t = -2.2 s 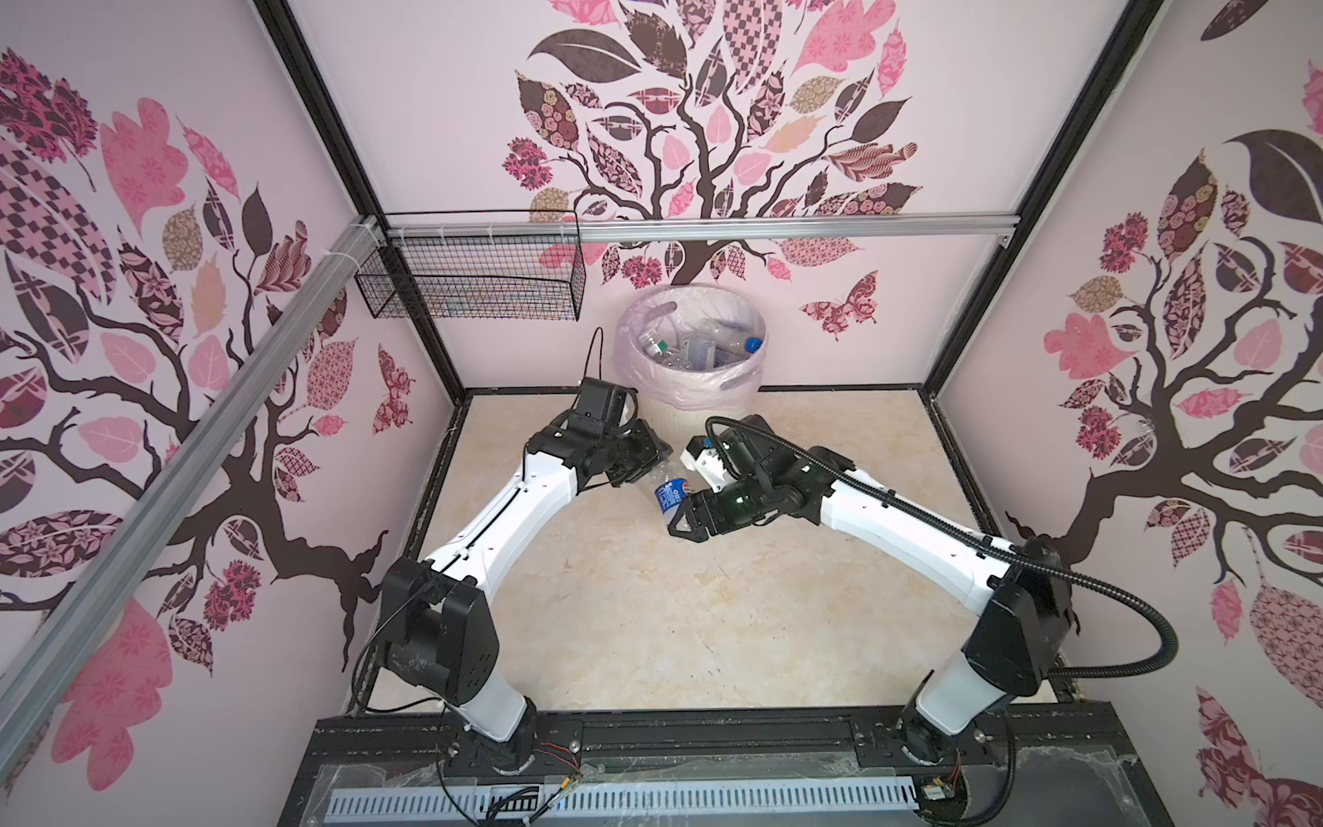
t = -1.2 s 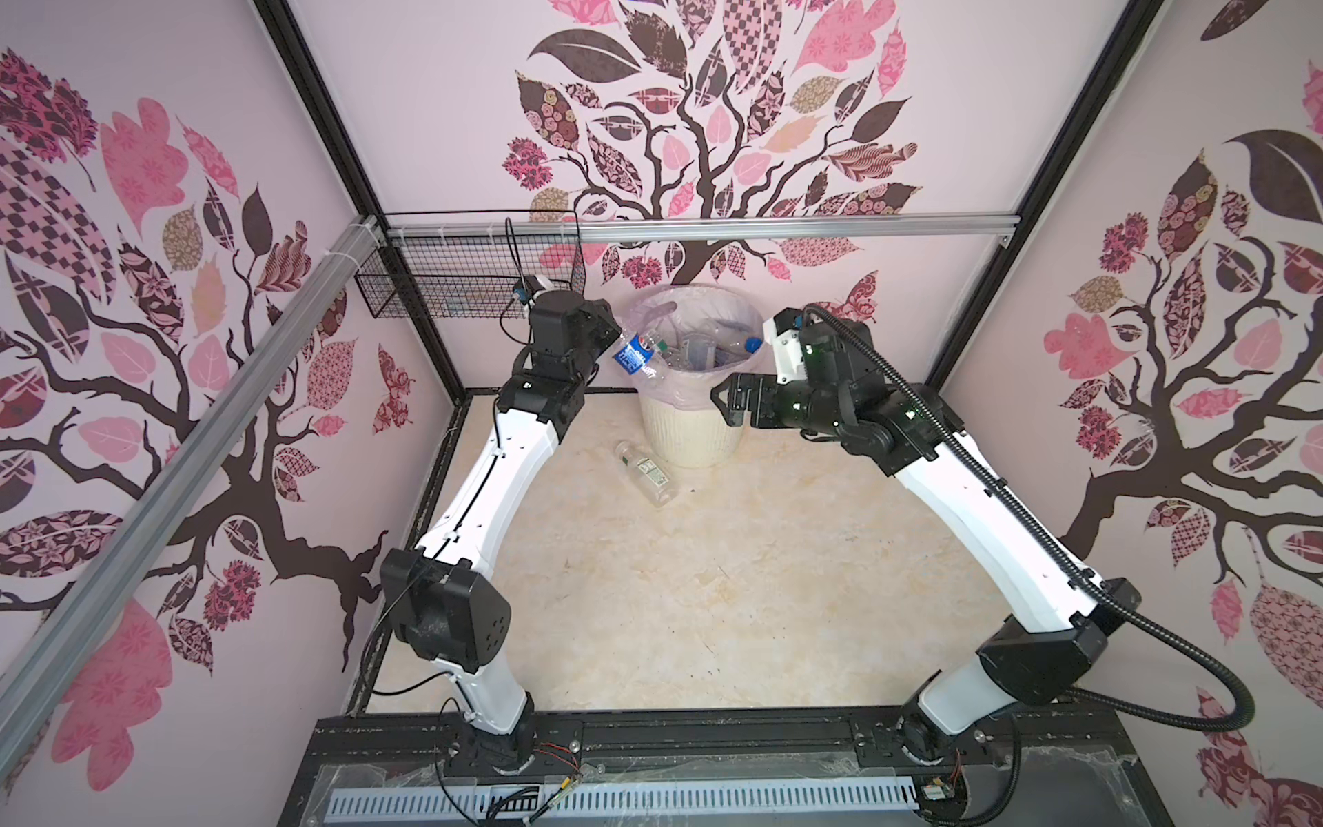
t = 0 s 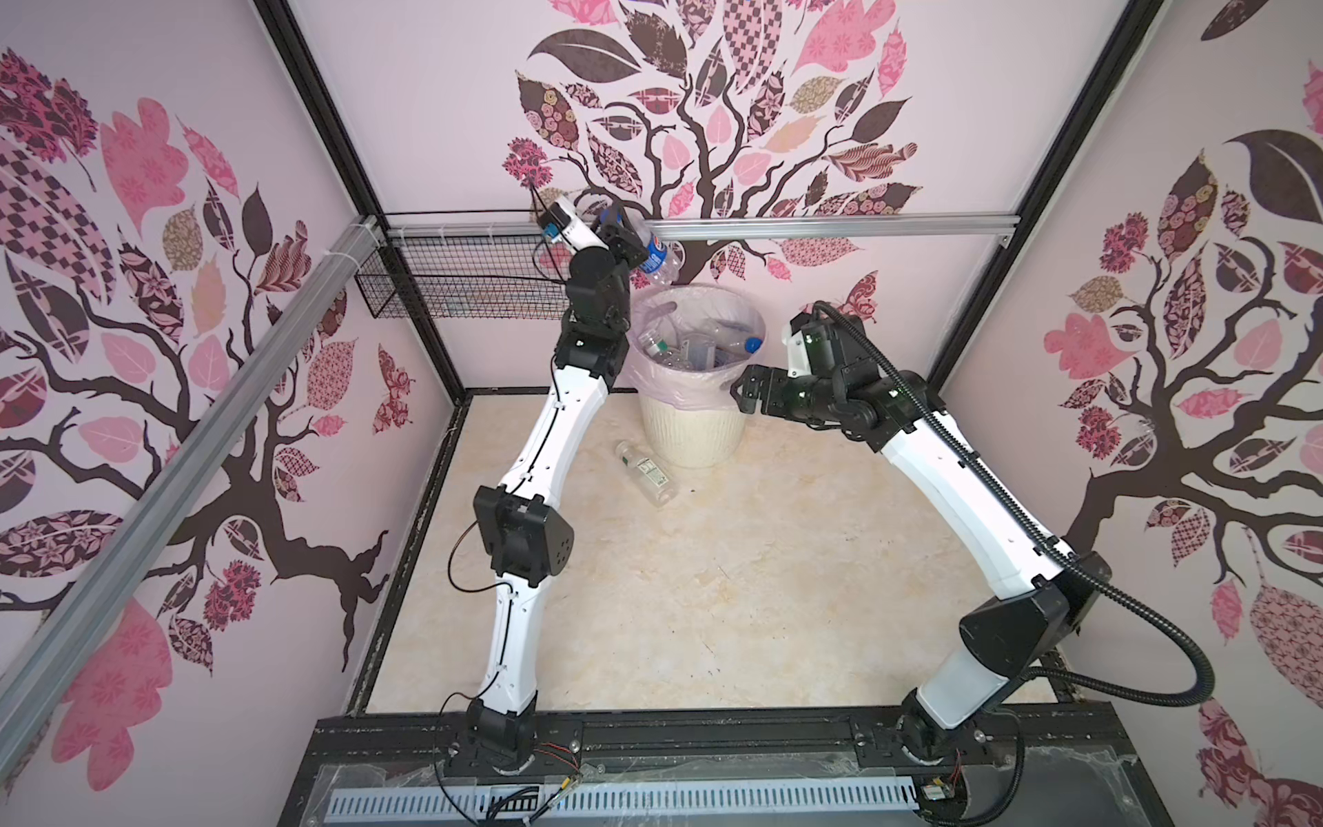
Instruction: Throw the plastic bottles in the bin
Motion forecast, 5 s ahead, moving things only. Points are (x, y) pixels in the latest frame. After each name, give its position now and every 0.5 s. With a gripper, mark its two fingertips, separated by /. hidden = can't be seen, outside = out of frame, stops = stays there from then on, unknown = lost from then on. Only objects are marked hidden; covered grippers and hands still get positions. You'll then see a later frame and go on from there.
clear bottle with blue label: (647, 254) (670, 323) stops
clear bottle with pale label: (647, 473) (647, 473) (647, 473) (647, 473) (647, 473) (647, 474) (648, 476) (644, 479) (640, 484) (637, 490) (630, 495)
robot's left gripper: (599, 213)/(613, 202) (632, 243)/(672, 213) (610, 246)/(653, 213) (589, 326)/(630, 292) (592, 435)/(625, 399) (617, 488)/(649, 456) (625, 490)/(657, 460) (629, 485)/(653, 464) (629, 483)/(649, 467) (623, 492)/(646, 478) (615, 507)/(642, 495)
robot's right gripper: (733, 389)/(782, 399) (729, 405)/(777, 414) (727, 403)/(774, 414) (726, 414)/(773, 423) (705, 453)/(754, 450) (720, 471)/(770, 467) stops

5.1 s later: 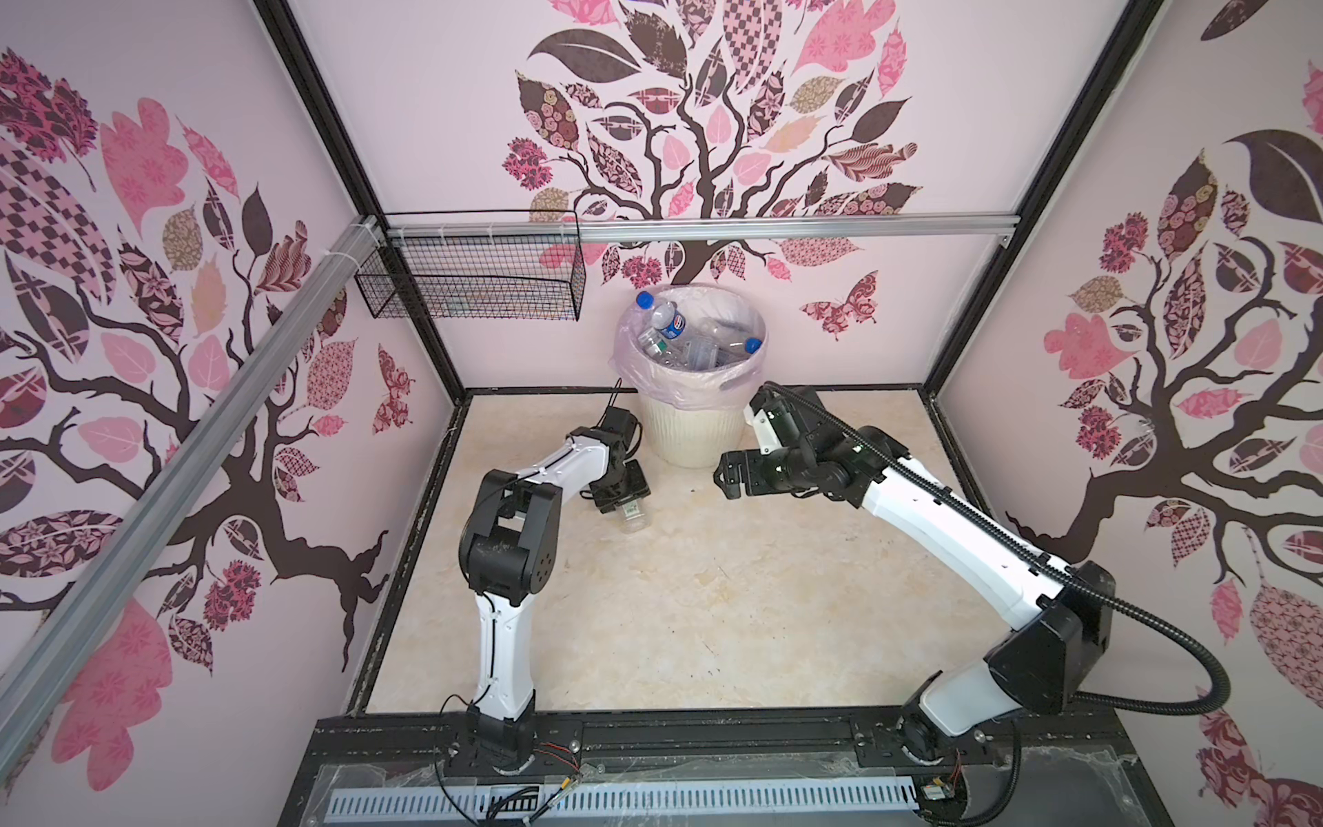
clear bottle with pale label: (628, 496) (639, 476) (649, 455) (661, 445) (675, 448) (683, 447) (722, 358) (765, 259) (749, 251) (698, 301) (701, 309)
robot's left gripper: (616, 507)/(640, 496) (613, 492)/(636, 478) (636, 464)/(649, 439) (665, 456)/(675, 429) (682, 458)/(692, 430) (680, 456)/(690, 424) (625, 383)/(635, 327) (622, 392)/(635, 336) (602, 398)/(612, 342) stops
robot's right gripper: (714, 479)/(763, 474) (711, 477)/(760, 474) (702, 468)/(749, 465) (679, 452)/(722, 451) (675, 454)/(711, 454) (676, 460)/(701, 460) (700, 403)/(727, 403) (755, 292)/(786, 297) (745, 263)/(776, 270) (690, 315)/(739, 321) (729, 278)/(781, 290)

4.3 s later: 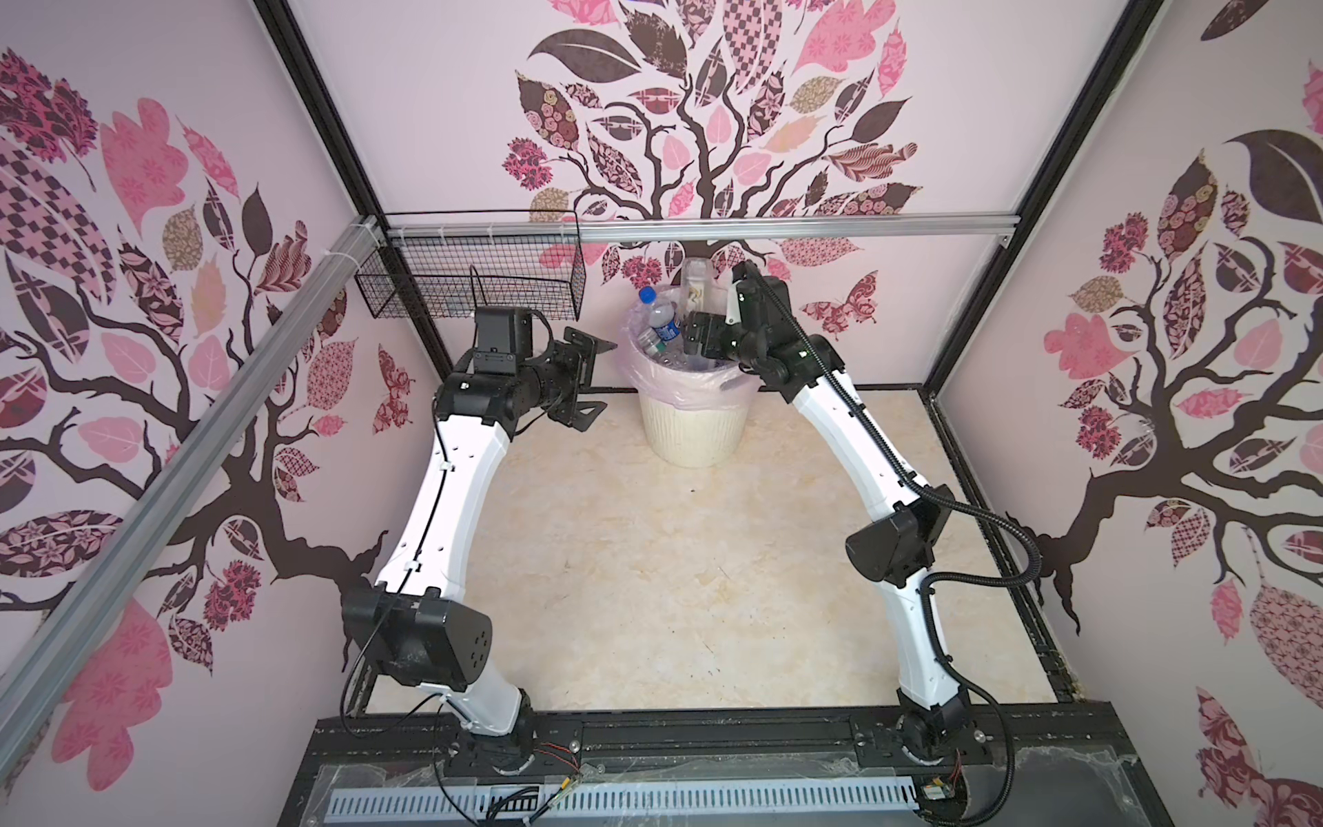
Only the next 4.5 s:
robot's left gripper: (603, 402)/(613, 346) (604, 403)/(614, 347) (595, 405)/(609, 351) (541, 416)/(574, 374) (482, 469)/(532, 450) (475, 507)/(522, 488) (500, 499)/(547, 489) stops
robot's right gripper: (684, 324)/(731, 330) (717, 282)/(768, 292) (735, 305)/(786, 316) (793, 366)/(848, 376) (858, 455)/(913, 468) (878, 517)/(932, 534) (865, 486)/(917, 501) (862, 487)/(915, 501) (856, 489)/(908, 500) (844, 496)/(894, 502)

